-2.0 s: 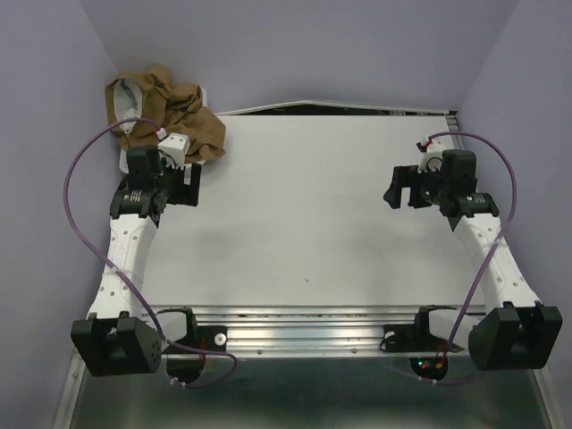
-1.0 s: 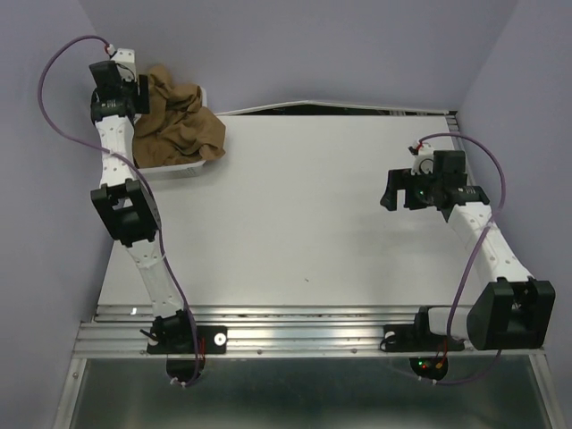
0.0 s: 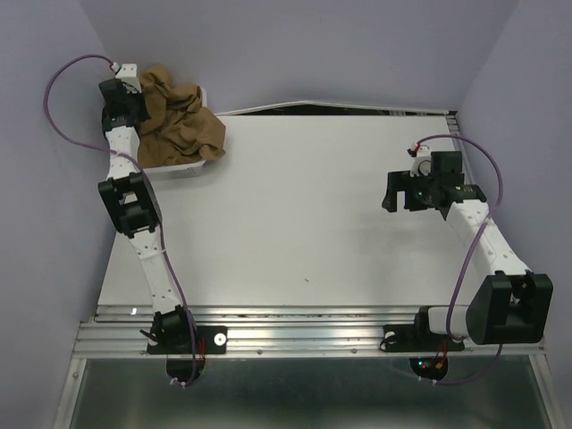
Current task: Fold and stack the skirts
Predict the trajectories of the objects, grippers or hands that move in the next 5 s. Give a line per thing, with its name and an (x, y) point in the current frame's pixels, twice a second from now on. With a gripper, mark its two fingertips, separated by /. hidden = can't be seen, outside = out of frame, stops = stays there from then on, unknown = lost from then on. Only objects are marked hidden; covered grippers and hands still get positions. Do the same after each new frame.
brown pleated skirt: (170, 120) (175, 101) (237, 131) (336, 244) stops
robot's left gripper: (142, 108)/(142, 108) outside outside (315, 161)/(315, 161) (342, 201)/(345, 221) (246, 190)/(257, 214) (238, 218)/(249, 232) (236, 213)/(249, 225) (237, 224)/(250, 232) (247, 230)/(256, 240) (252, 231)/(259, 243)
robot's right gripper: (383, 204)/(410, 201) (386, 200)/(414, 196) (388, 198)/(416, 195) (386, 195)/(414, 189) (382, 199)/(406, 186) (368, 206)/(382, 182) (362, 242)/(360, 217) (347, 234)/(343, 211) (352, 243)/(345, 223) (354, 250)/(347, 229) (347, 239)/(343, 221)

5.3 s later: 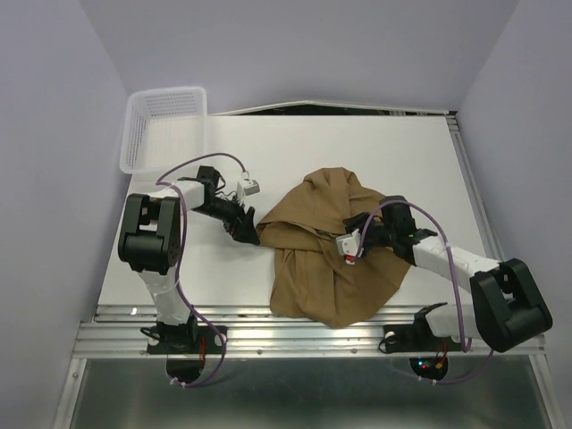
brown pleated skirt: (334, 248) (335, 246) (331, 237) (320, 192) (312, 160) (311, 168) (316, 103) (318, 121) (319, 181) (313, 193) (313, 202)
robot's left gripper: (252, 230)/(260, 242) (253, 229)/(259, 245) (265, 236)/(265, 236) (251, 129)/(251, 129) (244, 121)/(244, 121) (250, 119)/(250, 119) (258, 59)/(258, 59) (257, 146)/(257, 146) (240, 200)/(251, 223) (249, 196)/(261, 212) (258, 211)/(268, 218)
robot's right gripper: (344, 234)/(341, 222) (339, 211)/(339, 211) (340, 164)/(340, 164) (368, 105)/(368, 105) (388, 99)/(388, 99) (381, 105)/(381, 105) (383, 44)/(383, 44) (365, 163)/(365, 163) (377, 238)/(383, 210) (366, 187)/(379, 171) (362, 192)/(374, 184)

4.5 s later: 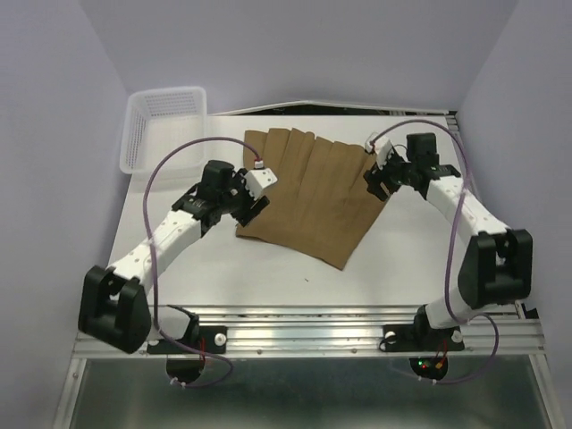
brown pleated skirt: (313, 192) (313, 201) (306, 219) (293, 243) (295, 244) (303, 248) (311, 252) (313, 253) (313, 251) (315, 230) (319, 196)
robot's left gripper: (248, 196)/(260, 212) (258, 210)/(268, 218) (262, 181)/(274, 190) (256, 201)/(268, 211) (264, 219)/(272, 228) (287, 222)/(293, 235) (268, 162)/(277, 177) (260, 176)/(268, 189) (263, 185)/(266, 190) (266, 169)/(266, 169) (263, 142)/(263, 142)
robot's right gripper: (368, 190)/(381, 173) (361, 190)/(373, 182) (348, 259)/(354, 247) (335, 218)/(342, 209) (340, 238)/(347, 228) (345, 228)/(357, 213) (349, 187)/(363, 172) (359, 195)/(369, 182) (362, 190)/(363, 189) (362, 160)/(362, 160) (370, 126)/(370, 126)

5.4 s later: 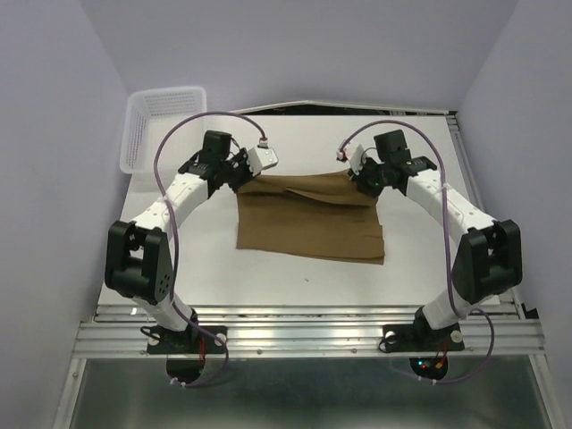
brown pleated skirt: (311, 217) (322, 228) (315, 221) (317, 226) (320, 232) (318, 230) (310, 220) (298, 205) (298, 205) (298, 205) (295, 200)
robot's left gripper: (250, 178)/(250, 178) (257, 233)/(257, 233) (256, 198)/(256, 198) (254, 238)/(256, 246) (253, 229)/(258, 244) (257, 246)/(258, 247) (260, 255)/(260, 255) (302, 236)/(305, 245) (278, 229)/(281, 236) (283, 245)/(288, 252) (302, 241)/(304, 243)
robot's right gripper: (363, 188)/(363, 188) (362, 238)/(362, 238) (362, 189)/(362, 189) (371, 243)/(374, 237) (363, 254)/(371, 235) (367, 275)/(369, 270) (363, 220)/(364, 218) (358, 169)/(373, 157) (335, 231)/(345, 232) (322, 238)/(324, 240) (324, 202)/(325, 203)

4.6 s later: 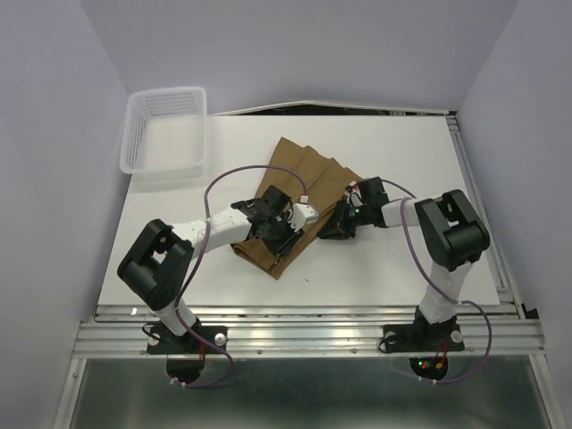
brown pleated skirt: (298, 205) (295, 199) (294, 197) (295, 199) (296, 200) (296, 200) (296, 200) (301, 199) (307, 197) (308, 196) (307, 192)
robot's left gripper: (285, 248)/(289, 255) (304, 241)/(306, 242) (310, 239)/(311, 240) (311, 239)/(312, 240) (320, 238)/(321, 239) (318, 240)/(326, 248) (282, 214)/(288, 221) (277, 255)/(278, 255) (276, 222)/(286, 239) (262, 222)/(272, 243) (276, 232)/(279, 257)
robot's right gripper: (319, 234)/(321, 235) (329, 200)/(331, 201) (320, 226)/(325, 230) (318, 236)/(318, 236) (318, 237)/(318, 237) (324, 236)/(330, 239) (320, 216)/(332, 220) (304, 247)/(311, 251) (312, 240)/(325, 245) (312, 256)/(322, 265) (312, 257)/(312, 257)

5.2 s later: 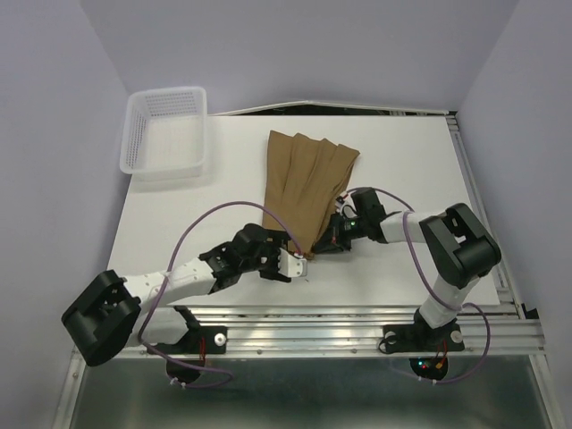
brown pleated skirt: (307, 189) (307, 189) (307, 187) (305, 194) (304, 202) (301, 214) (299, 228) (296, 242) (293, 250) stops
robot's left gripper: (285, 235)/(285, 261) (290, 237)/(288, 261) (290, 233)/(290, 255) (290, 236)/(290, 238) (280, 256)/(280, 258) (280, 263)/(280, 265) (291, 249)/(290, 251) (292, 228)/(292, 230) (293, 215)/(293, 217) (287, 221)/(287, 223) (288, 215)/(287, 230)
robot's right gripper: (312, 251)/(312, 251) (310, 248)/(310, 248) (310, 238)/(310, 238) (316, 235)/(320, 242) (339, 154)/(352, 160) (309, 175)/(317, 175) (296, 206)/(298, 206) (290, 225)/(292, 225) (289, 228)/(291, 228) (288, 225)/(291, 225) (290, 188)/(299, 190)

